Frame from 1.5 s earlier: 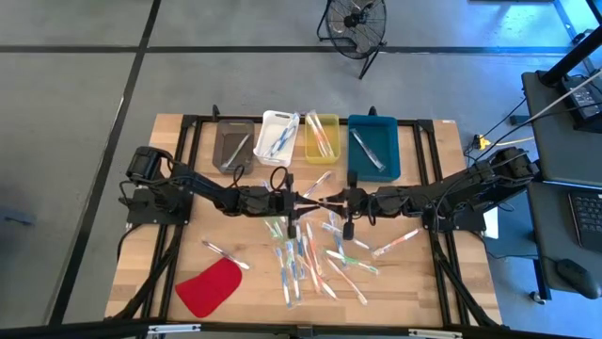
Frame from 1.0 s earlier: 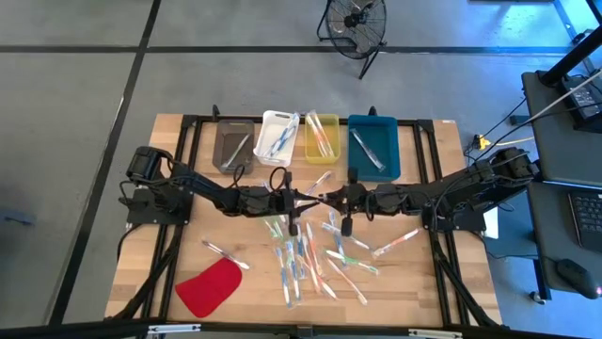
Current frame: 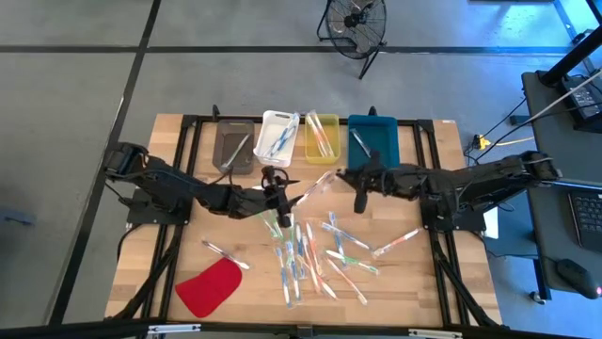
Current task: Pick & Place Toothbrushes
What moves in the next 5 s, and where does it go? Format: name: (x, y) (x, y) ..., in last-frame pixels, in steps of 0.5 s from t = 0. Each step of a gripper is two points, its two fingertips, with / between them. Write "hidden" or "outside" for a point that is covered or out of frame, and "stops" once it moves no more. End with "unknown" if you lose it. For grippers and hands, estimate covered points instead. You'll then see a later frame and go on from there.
wrapped gray toothbrush: (334, 177) (350, 159) (367, 142) (372, 137) (371, 142) (370, 147) stops
robot's left gripper: (299, 182)/(303, 194) (278, 182)/(282, 194) (277, 186)/(281, 198) (277, 187)/(281, 198) (277, 189)/(280, 201) (275, 189)/(279, 200) (272, 196)/(274, 208) (260, 214)/(258, 226) (261, 214)/(258, 225) (261, 211)/(258, 221) (258, 217)/(257, 221)
robot's right gripper: (337, 173)/(337, 171) (354, 139)/(355, 137) (370, 113)/(371, 112) (370, 109)/(371, 108) (366, 127)/(367, 126) (362, 131)/(363, 130) (354, 129)/(355, 129) (354, 132)/(356, 131) (354, 140)/(362, 135) (357, 136)/(366, 130) (363, 136)/(369, 131)

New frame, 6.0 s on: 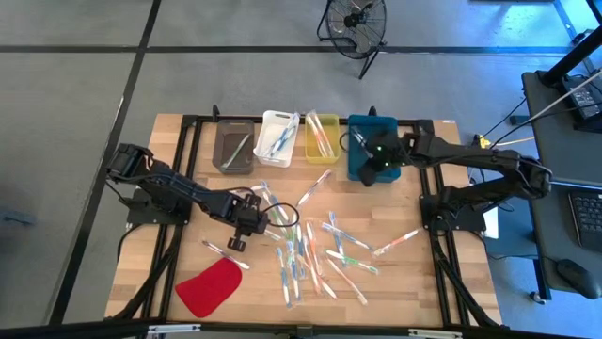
wrapped green toothbrush: (261, 226) (259, 221) (254, 199) (243, 154) (238, 134) (240, 137) (239, 141) (237, 144) (236, 147) stops
robot's left gripper: (255, 227)/(254, 228) (253, 226)/(253, 227) (255, 203)/(255, 205) (245, 154)/(245, 155) (234, 137)/(235, 138) (232, 141)/(233, 142) (232, 145)/(233, 146) (232, 147)/(233, 148) (231, 145)/(237, 148) stops
robot's right gripper: (363, 167)/(366, 163) (358, 183)/(360, 181) (354, 200)/(355, 198) (354, 209)/(354, 208) (353, 209)/(354, 208) (354, 209)/(354, 208) (354, 210)/(354, 208) (357, 221)/(358, 218) (359, 236)/(362, 227) (355, 242)/(359, 231) (356, 246)/(359, 237)

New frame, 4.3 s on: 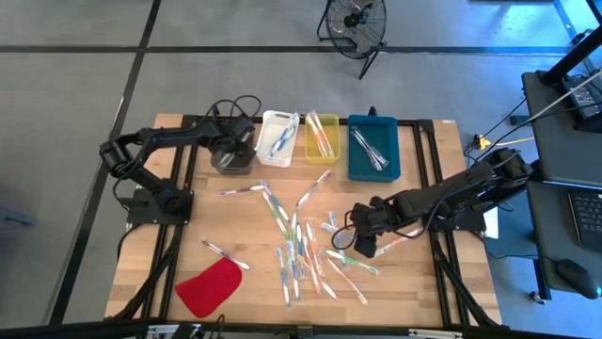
wrapped blue toothbrush: (345, 235) (345, 235) (345, 235) (345, 235) (346, 234) (346, 230) (341, 221) (337, 212) (323, 205) (309, 202) (306, 197)
robot's left gripper: (233, 143)/(240, 148) (232, 143)/(239, 149) (235, 140)/(242, 147) (249, 163)/(255, 171) (264, 187)/(268, 196) (279, 197)/(281, 207) (291, 197)/(293, 207) (303, 197)/(305, 208) (311, 200)/(310, 211) (312, 191)/(312, 202) (312, 195)/(312, 197)
robot's right gripper: (357, 239)/(361, 228) (355, 243)/(359, 234) (356, 245)/(359, 238) (356, 242)/(358, 239) (357, 240)/(358, 239) (359, 233)/(360, 232) (360, 212)/(361, 210) (337, 216)/(338, 214) (322, 209)/(323, 207) (309, 208)/(309, 206) (309, 203)/(310, 202)

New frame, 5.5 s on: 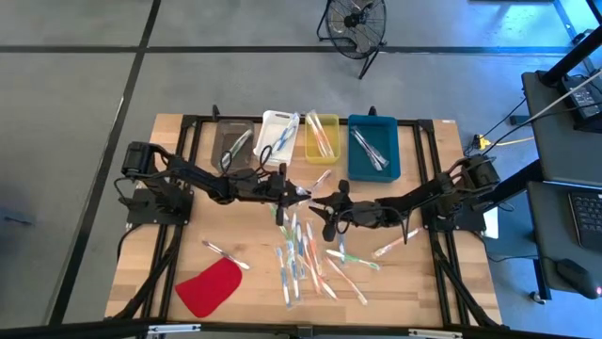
wrapped blue toothbrush: (303, 193) (291, 163) (278, 133) (274, 125) (276, 129) (277, 133) stops
robot's left gripper: (311, 194)/(311, 195) (295, 166)/(296, 167) (281, 128)/(282, 129) (274, 116)/(275, 117) (279, 125)/(280, 125) (278, 129)/(279, 130) (279, 130)/(281, 130) (277, 128)/(283, 131) (277, 122)/(283, 127) (273, 136)/(278, 141) (272, 157)/(276, 164)
robot's right gripper: (309, 207)/(312, 200) (321, 206)/(327, 192) (323, 207)/(329, 193) (323, 207)/(329, 193) (323, 207)/(329, 193) (323, 208)/(329, 193) (323, 208)/(329, 193) (323, 208)/(329, 193) (323, 208)/(329, 193) (324, 207)/(329, 195) (330, 211)/(332, 204)

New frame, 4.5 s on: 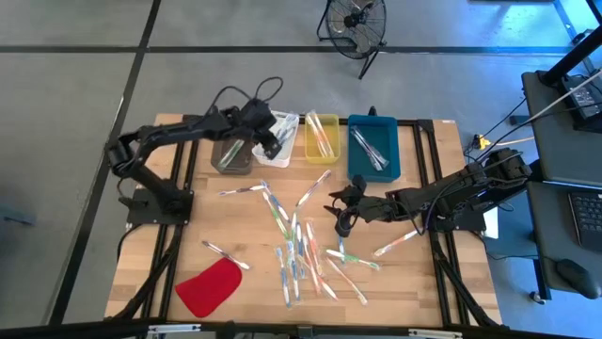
wrapped blue toothbrush: (340, 236) (340, 236) (340, 236) (340, 236) (340, 236) (340, 236) (341, 233) (343, 228) (343, 222) (342, 210) (337, 200)
wrapped green toothbrush: (353, 259) (353, 259) (353, 259) (353, 259) (353, 259) (353, 258) (356, 255) (360, 247) (360, 242) (355, 241) (353, 241)
robot's left gripper: (273, 136)/(278, 141) (272, 157)/(276, 164) (273, 178)/(276, 185) (269, 191)/(272, 198) stops
robot's right gripper: (324, 207)/(329, 195) (330, 211)/(332, 204) (341, 219)/(343, 213) (344, 229)/(348, 223) (336, 231)/(345, 223) (337, 234)/(346, 227) (339, 229)/(345, 225) (340, 220)/(341, 219) (338, 213)/(339, 213) (337, 195)/(337, 195) (339, 185)/(339, 185)

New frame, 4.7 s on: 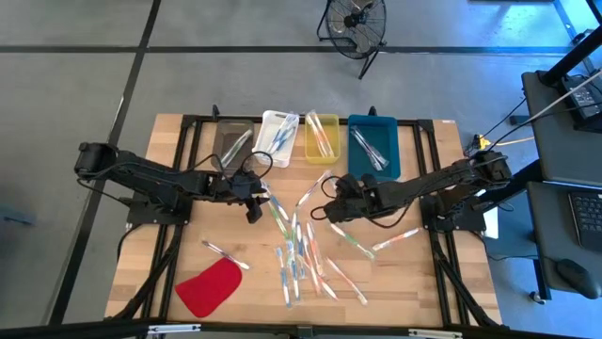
wrapped blue toothbrush: (341, 204) (334, 198) (327, 191) (319, 186) (310, 192) (307, 194) (305, 193) (304, 193) (303, 192) (296, 176) (282, 137)
robot's left gripper: (266, 192)/(269, 199) (267, 192)/(270, 199) (269, 184)/(275, 196) (283, 182)/(286, 196) (297, 184)/(299, 198) (304, 186)/(304, 201) (309, 187)/(309, 198) (311, 193)/(311, 199) (311, 197)/(311, 199) (300, 185)/(300, 186) (283, 142)/(284, 143)
robot's right gripper: (337, 191)/(337, 191) (344, 178)/(344, 178) (338, 184)/(338, 184) (317, 187)/(317, 186) (310, 192)/(310, 192) (305, 193)/(305, 193) (305, 191)/(305, 191) (305, 191)/(305, 191) (305, 193)/(306, 189) (311, 198)/(315, 183) (316, 202)/(321, 187)

